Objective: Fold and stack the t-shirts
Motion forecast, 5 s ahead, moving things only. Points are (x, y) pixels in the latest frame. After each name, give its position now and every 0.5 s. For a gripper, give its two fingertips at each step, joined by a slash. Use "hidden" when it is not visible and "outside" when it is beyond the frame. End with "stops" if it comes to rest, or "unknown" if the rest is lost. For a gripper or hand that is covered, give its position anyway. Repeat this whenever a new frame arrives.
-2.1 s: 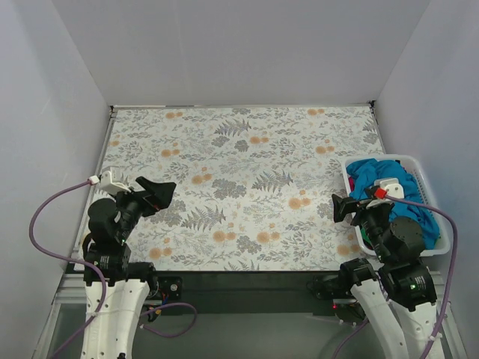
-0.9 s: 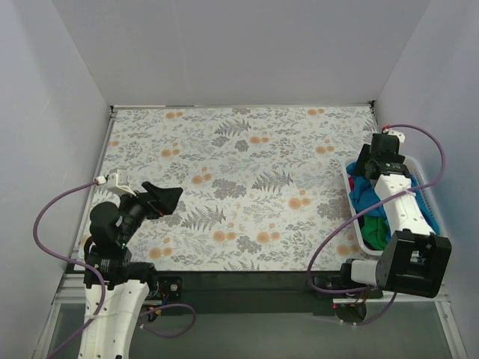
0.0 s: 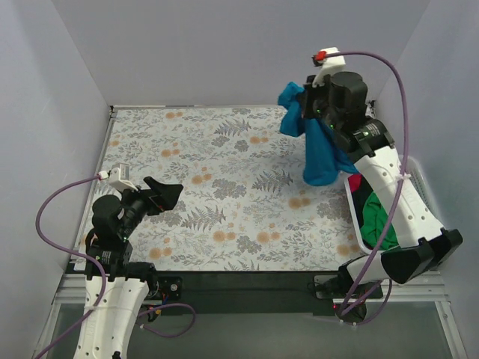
teal t-shirt: (319, 141) (219, 164) (198, 177) (198, 177) (198, 177) (219, 171) (223, 178) (225, 183) (225, 183) (225, 183) (221, 192)
robot's left gripper: (162, 189)/(182, 184) (162, 187)/(181, 181) (168, 192)/(185, 176) (173, 206)/(189, 187) (172, 206)/(181, 194) (170, 181)/(178, 173) (172, 153)/(184, 144) (166, 147)/(184, 133) (164, 202)/(182, 186) (172, 203)/(186, 191) (183, 171)/(186, 169)
robot's right gripper: (300, 97)/(300, 97) (222, 183)/(236, 171) (247, 167)/(258, 163) (236, 174)/(245, 172) (240, 176)/(240, 176) (283, 185)/(283, 185) (264, 225)/(264, 225) (262, 198)/(271, 192) (280, 185)/(291, 183) (282, 191)/(287, 191) (257, 228)/(257, 228)

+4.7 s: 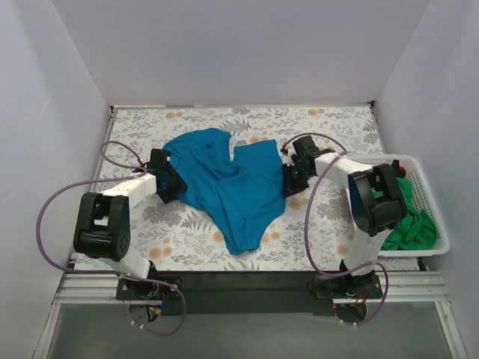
teal t-shirt: (225, 183) (220, 192) (219, 187) (219, 187) (219, 187) (219, 187) (219, 184) (217, 176) stops
robot's left gripper: (176, 198)/(185, 190) (189, 154)/(194, 152) (196, 158)/(218, 152) (184, 206)/(201, 197) (185, 218)/(200, 207) (182, 219)/(196, 206) (173, 201)/(187, 190) (166, 158)/(186, 149) (144, 194)/(163, 181) (142, 213)/(159, 200) (142, 216)/(159, 202)
robot's right gripper: (283, 196)/(284, 196) (236, 242)/(236, 242) (262, 199)/(270, 194) (271, 173)/(279, 171) (266, 141)/(277, 144) (263, 136)/(269, 141) (281, 166)/(281, 166) (290, 191)/(300, 194) (298, 183)/(309, 184) (297, 186)/(307, 187) (294, 196)/(303, 198)

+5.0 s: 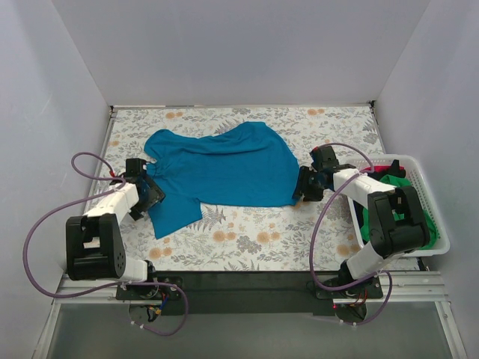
robot's left gripper: (142, 215)/(159, 201) (143, 213)/(160, 198) (143, 212)/(160, 198) (145, 212)/(162, 197) (146, 211)/(163, 197) (147, 211)/(164, 197) (148, 213)/(165, 198) (147, 218)/(162, 203) (146, 231)/(158, 217) (153, 236)/(163, 223) (158, 233)/(159, 231)
robot's right gripper: (294, 196)/(303, 199) (285, 190)/(294, 193) (268, 174)/(278, 174) (269, 172)/(278, 172) (265, 175)/(272, 174) (266, 179)/(272, 178) (270, 180)/(270, 180) (298, 183)/(298, 183) (307, 194)/(307, 194) stops

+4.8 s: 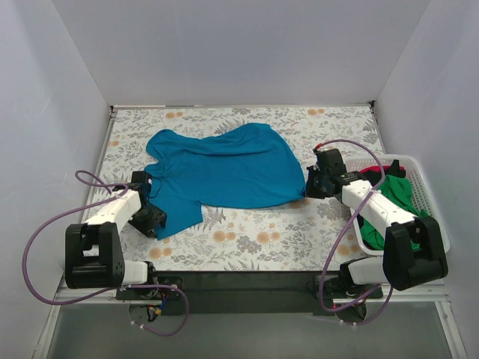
teal t-shirt: (219, 174) (216, 149) (215, 124) (212, 133) (191, 180) (216, 191) (234, 197) (234, 197) (234, 199) stops
robot's left gripper: (155, 236)/(163, 227) (147, 188)/(148, 186) (105, 98)/(106, 96) (44, 82)/(45, 79) (19, 87)/(21, 85) (163, 129)/(164, 128) (167, 136)/(168, 136) (169, 131)/(170, 130) (162, 151)/(163, 150) (168, 179)/(169, 178) (167, 177)/(168, 176)
robot's right gripper: (305, 194)/(305, 194) (312, 175)/(312, 175) (332, 104)/(332, 104) (368, 103)/(368, 103) (364, 99)/(364, 99) (315, 146)/(315, 146) (311, 144)/(311, 144) (312, 140)/(312, 140) (318, 142)/(318, 142) (316, 158)/(316, 158) (316, 159)/(316, 159)

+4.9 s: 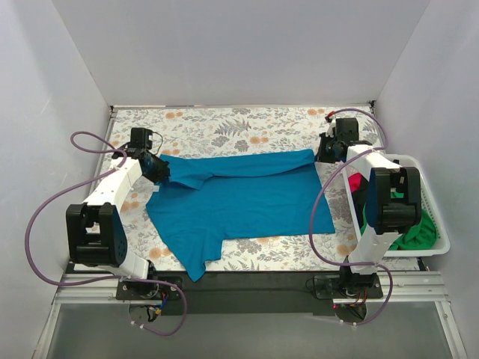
robot's left gripper: (168, 177)/(168, 175) (167, 186)/(168, 185) (163, 198)/(170, 189) (156, 183)/(171, 168) (149, 163)/(162, 152) (154, 162)/(166, 153) (156, 157)/(164, 151) (161, 159)/(162, 157) (158, 150)/(159, 149) (153, 150)/(163, 142) (163, 142)/(181, 135)
robot's right gripper: (316, 159)/(316, 159) (316, 163)/(316, 163) (313, 171)/(322, 173) (311, 151)/(320, 153) (303, 148)/(310, 150) (301, 150)/(307, 152) (301, 153)/(307, 155) (303, 153)/(309, 155) (308, 148)/(313, 151) (306, 146)/(313, 149) (305, 142)/(316, 144)

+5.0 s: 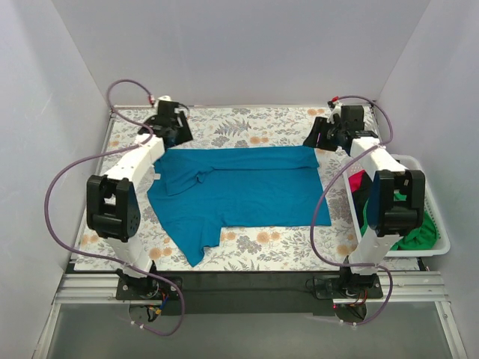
robot's left gripper: (168, 144)/(187, 138) (204, 171)/(212, 174) (202, 176)/(208, 178) (200, 178)/(205, 180) (204, 178)/(206, 178) (212, 180)/(219, 181) (178, 181)/(199, 173) (165, 192)/(185, 179) (167, 188)/(186, 176) (172, 189)/(189, 179) (170, 191)/(187, 181)
robot's right gripper: (304, 143)/(315, 145) (301, 169)/(313, 170) (301, 171)/(312, 172) (301, 171)/(312, 172) (301, 171)/(313, 172) (302, 171)/(313, 172) (275, 173)/(284, 172) (227, 176)/(234, 176) (215, 177)/(220, 178) (209, 182)/(213, 183) (208, 181)/(212, 183)

